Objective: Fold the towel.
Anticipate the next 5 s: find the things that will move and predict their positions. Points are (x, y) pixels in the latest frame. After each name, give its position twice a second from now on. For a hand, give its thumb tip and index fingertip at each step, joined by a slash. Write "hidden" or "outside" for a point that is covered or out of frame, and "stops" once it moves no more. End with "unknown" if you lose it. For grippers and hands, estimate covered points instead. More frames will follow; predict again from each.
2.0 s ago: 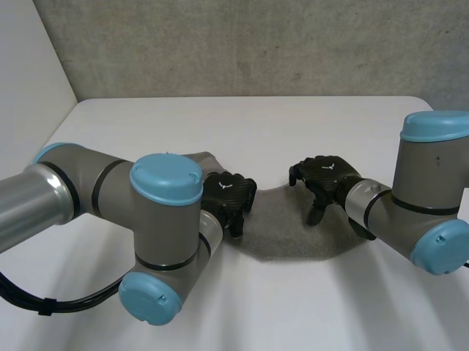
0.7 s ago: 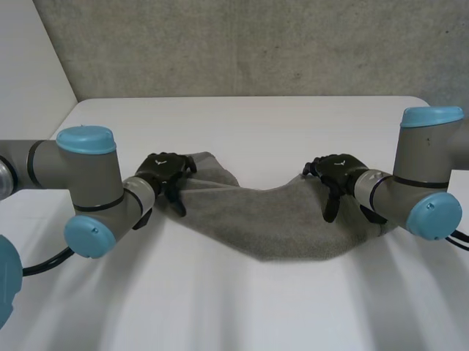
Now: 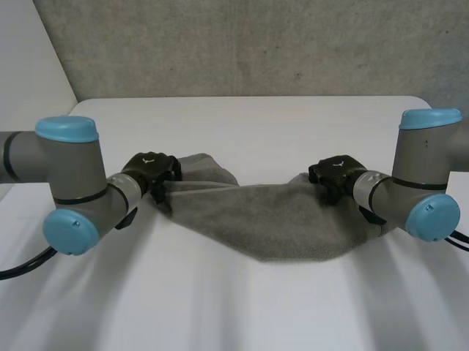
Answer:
gray towel: (275, 211) (280, 207) (279, 209) (279, 197) (259, 121) (249, 128) (239, 68) (234, 136) (236, 164) (245, 150) (267, 172)
left robot hand: (167, 211)/(178, 180) (156, 220)/(168, 189) (156, 215)/(168, 185) (149, 193)/(161, 170) outside (126, 99)/(136, 76) outside (119, 175)/(130, 155) (117, 177)/(128, 156) (107, 165)/(120, 140) (94, 164)/(115, 124)
right robot hand: (330, 202)/(313, 181) (341, 193)/(322, 171) (340, 205)/(318, 180) (344, 181)/(322, 157) outside (374, 99)/(351, 69) outside (345, 201)/(322, 178) (350, 210)/(333, 184) (399, 158)/(380, 130) (445, 142)/(415, 106)

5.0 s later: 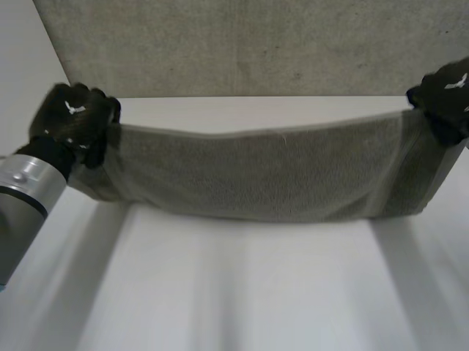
gray towel: (267, 172) (265, 200) (260, 205) (260, 205) (297, 203) (297, 207) (287, 208) (278, 208) (264, 207) (243, 203) (245, 211)
left robot hand: (94, 164)/(115, 124) (149, 173)/(165, 145) (141, 173)/(159, 109) (150, 206)/(166, 138) (152, 208)/(165, 140) (146, 180)/(158, 105) (169, 195)/(180, 125) (191, 210)/(202, 144) (190, 207)/(197, 141) (152, 178)/(153, 105) (168, 179)/(168, 107)
right robot hand: (445, 142)/(415, 106) (394, 177)/(373, 153) (401, 175)/(377, 117) (394, 230)/(372, 181) (443, 208)/(429, 181) (320, 143)/(300, 109) (329, 181)/(309, 148) (339, 218)/(319, 187) (305, 236)/(288, 208) (207, 223)/(196, 202) (230, 234)/(210, 202)

